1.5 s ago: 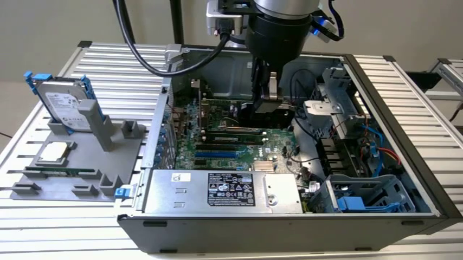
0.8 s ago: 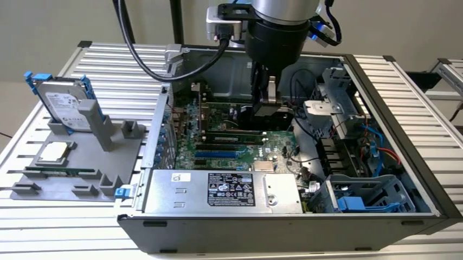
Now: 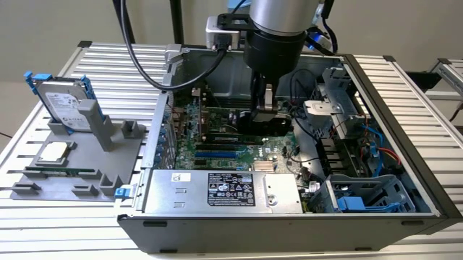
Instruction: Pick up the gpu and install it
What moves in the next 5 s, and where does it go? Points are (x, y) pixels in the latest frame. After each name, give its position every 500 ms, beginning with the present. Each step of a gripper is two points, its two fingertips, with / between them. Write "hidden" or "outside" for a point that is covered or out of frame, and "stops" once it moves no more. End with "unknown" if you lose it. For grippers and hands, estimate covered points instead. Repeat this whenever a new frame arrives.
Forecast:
black graphics card: (247, 121) (247, 122) (246, 123) (245, 124) (240, 127) (235, 129) (232, 132) (229, 134) (226, 136) (223, 139) (220, 141)
gripper: (255, 122)/(255, 122) (255, 123)/(255, 123) (254, 124)/(254, 124) (253, 125)/(253, 125) (250, 127)/(250, 127) (244, 130)/(244, 130) (238, 134)/(238, 134) (236, 136)/(236, 136) (234, 138)/(234, 138) (231, 140)/(231, 140) (227, 143)/(227, 143)

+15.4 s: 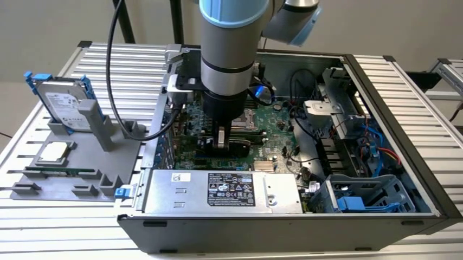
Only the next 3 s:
gripper: (220, 149)/(220, 149) (220, 147)/(220, 150) (221, 129)/(220, 162) (221, 122)/(220, 156) (222, 115)/(221, 149) (221, 133)/(221, 133) (221, 133)/(221, 133)

